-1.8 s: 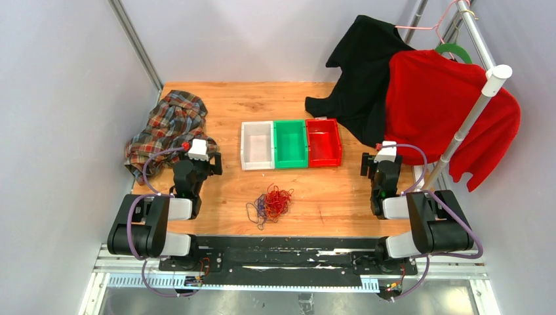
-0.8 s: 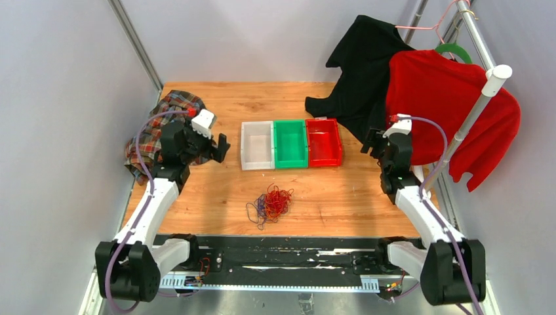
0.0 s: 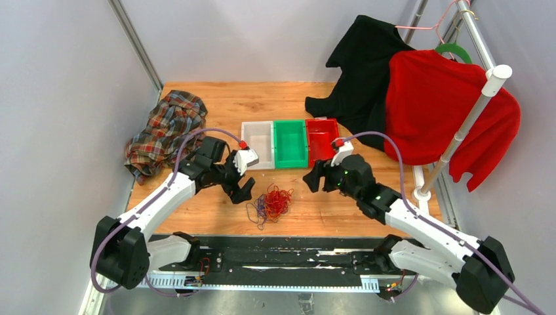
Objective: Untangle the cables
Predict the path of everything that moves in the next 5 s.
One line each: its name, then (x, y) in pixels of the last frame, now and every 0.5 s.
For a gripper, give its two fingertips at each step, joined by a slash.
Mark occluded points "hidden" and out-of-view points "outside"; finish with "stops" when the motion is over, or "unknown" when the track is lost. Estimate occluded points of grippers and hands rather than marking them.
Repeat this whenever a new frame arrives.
purple cable: (259, 210) (259, 210) (262, 207) (265, 203) (266, 196) (263, 185) (261, 182) (262, 180) (259, 179) (254, 166) (242, 132)
purple cable: (260, 211) (260, 211) (263, 207) (267, 204) (270, 198) (271, 191) (269, 190) (266, 191) (260, 196) (258, 200) (260, 201)
purple cable: (261, 209) (261, 209) (264, 206) (268, 203) (271, 198) (273, 191) (271, 191) (267, 192) (262, 196) stops
red cable: (278, 202) (276, 202) (281, 201) (286, 201) (291, 201) (292, 204) (287, 206) (282, 206) (280, 208) (279, 210) (282, 214)
orange cable: (275, 204) (275, 204) (279, 203) (283, 202) (287, 202) (287, 203) (282, 204) (277, 203) (274, 206) stops
robot's left gripper: (241, 178)/(252, 198) (245, 191)/(251, 212) (254, 191)/(258, 212) (261, 196)/(261, 197) (255, 181)/(255, 181) (254, 165)/(254, 165) (249, 165)/(249, 165) (249, 167)/(249, 167) (256, 143)/(256, 143) (254, 112)/(254, 112) (224, 54)/(224, 54)
robot's right gripper: (304, 177)/(321, 173) (285, 198)/(301, 191) (288, 192)/(289, 192) (299, 198)/(300, 198) (314, 192)/(315, 191) (272, 186)/(288, 174) (255, 174)/(273, 162) (254, 167)/(271, 158) (255, 170)/(270, 164) (264, 185)/(277, 180) (282, 201)/(295, 197)

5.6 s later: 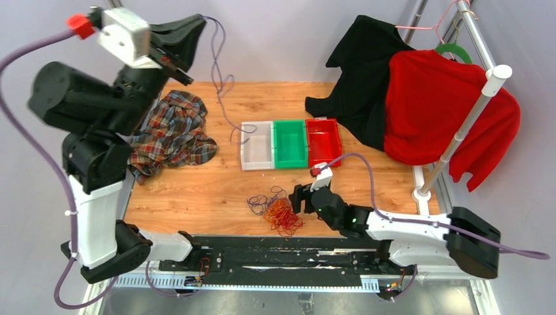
purple cable: (227, 91) (285, 98) (311, 101) (325, 103) (327, 125) (327, 145) (326, 148) stops
robot's left gripper: (207, 16)/(207, 16) (277, 52)/(277, 52) (311, 62)/(311, 62) (322, 58)/(322, 58) (325, 90)/(325, 90) (325, 118)/(325, 118) (319, 127)/(319, 127) (310, 122)/(321, 138) (279, 130)/(289, 151) (242, 171)/(250, 191) (242, 177)/(250, 196)
robot's right gripper: (290, 195)/(308, 189) (328, 159)/(348, 160) (347, 156)/(367, 160) (349, 157)/(368, 161) (352, 159)/(370, 164) (352, 161)/(370, 165) (353, 162)/(372, 167) (351, 156)/(368, 162) (345, 144)/(355, 147) (341, 135)/(341, 135) (323, 134)/(324, 134)

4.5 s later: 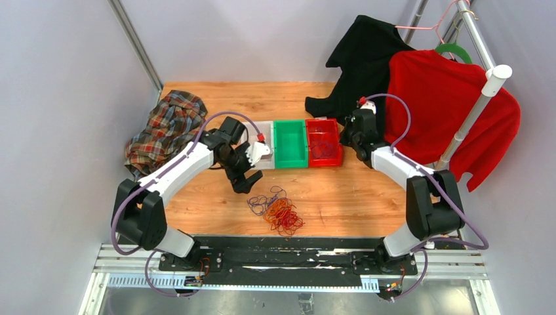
purple cable: (262, 202) (262, 202) (264, 201) (261, 196) (261, 185) (260, 183) (257, 181) (258, 172) (257, 162) (231, 129) (222, 118)
purple cable: (268, 198) (268, 198) (270, 198) (271, 196) (268, 188) (264, 186) (261, 185) (260, 187) (262, 190) (259, 190) (256, 189)
orange cable: (277, 210) (277, 210) (277, 210) (276, 208) (276, 205) (274, 201) (271, 201) stops
robot's left gripper: (241, 172)/(249, 192) (242, 177)/(250, 196) (255, 186)/(258, 203) (257, 191)/(257, 191) (258, 175)/(258, 175) (259, 175)/(259, 175) (258, 177)/(258, 177) (249, 158)/(249, 158) (233, 125)/(233, 125) (223, 92)/(223, 92) (209, 58)/(209, 58)
robot's right gripper: (341, 135)/(341, 135) (322, 134)/(323, 135) (319, 130)/(336, 130) (315, 156)/(328, 154) (275, 178)/(289, 168) (259, 174)/(274, 164) (249, 177)/(262, 170) (268, 187)/(279, 183) (285, 195)/(293, 192) (290, 178)/(298, 175) (264, 169)/(280, 158)

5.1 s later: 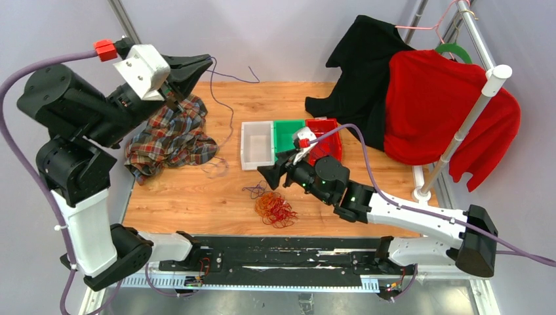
purple cable: (223, 119) (253, 118) (300, 103) (325, 107) (325, 122) (323, 140) (323, 145) stops
robot's left gripper: (211, 58)/(211, 58) (238, 63)/(238, 63) (292, 62)/(292, 62) (323, 60)/(323, 60) (325, 82)/(325, 82) (322, 119)/(322, 119) (317, 133)/(318, 134) (309, 125)/(320, 145) (242, 143)/(254, 164) (245, 171)/(250, 193) (251, 181)/(251, 184)
robot's right gripper: (258, 167)/(274, 155) (250, 154)/(260, 146) (308, 136)/(321, 134) (349, 142)/(361, 145) (360, 150)/(373, 155) (368, 153)/(380, 159) (368, 155)/(380, 161) (366, 153)/(380, 159) (343, 153)/(360, 157) (322, 157)/(338, 157) (320, 159)/(334, 158)

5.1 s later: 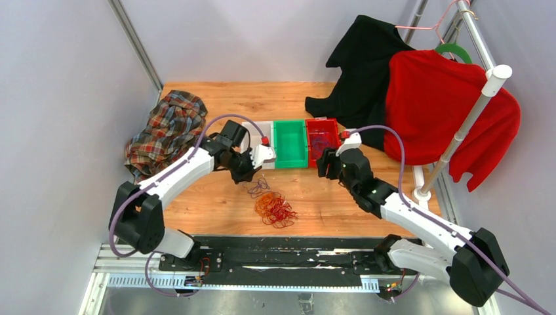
purple cable: (258, 186) (260, 188) (259, 189) (258, 189) (257, 180) (259, 167) (259, 173) (261, 169) (270, 157) (296, 140) (303, 121)
robot's left gripper: (252, 179)/(252, 180) (246, 168)/(252, 189) (254, 183)/(258, 205) (255, 182)/(256, 190) (254, 173)/(254, 173) (256, 161)/(256, 161) (259, 165)/(259, 165) (259, 154)/(259, 154) (267, 136)/(267, 136) (313, 103)/(313, 103) (317, 65)/(317, 65)
robot's right gripper: (316, 161)/(331, 160) (287, 171)/(304, 164) (294, 169)/(311, 163) (297, 169)/(313, 164) (292, 170)/(309, 164) (264, 168)/(281, 156) (252, 164)/(269, 152) (267, 177)/(284, 168) (298, 189)/(316, 185) (321, 173)/(342, 174) (304, 174)/(324, 169)

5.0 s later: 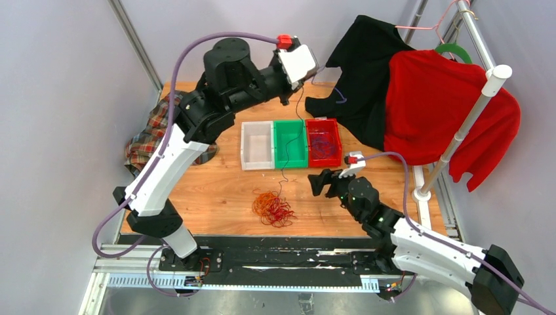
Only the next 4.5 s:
purple cable: (303, 123) (299, 106) (299, 95) (305, 91) (328, 110) (329, 118) (328, 127) (324, 141) (324, 146) (324, 147)
robot's left gripper: (317, 72)/(317, 72) (308, 47)/(308, 47) (299, 34)/(299, 34) (306, 55)/(306, 55) (339, 74)/(339, 74) (334, 84)/(334, 84) (334, 100)/(334, 100) (328, 117)/(328, 117) (321, 132)/(321, 133) (313, 116)/(325, 135)
robot's right gripper: (309, 175)/(329, 171) (274, 171)/(290, 160) (270, 142)/(271, 142) (313, 129)/(317, 128) (338, 142)/(348, 143) (350, 152)/(361, 156) (358, 156)/(368, 160) (363, 156)/(373, 161) stops

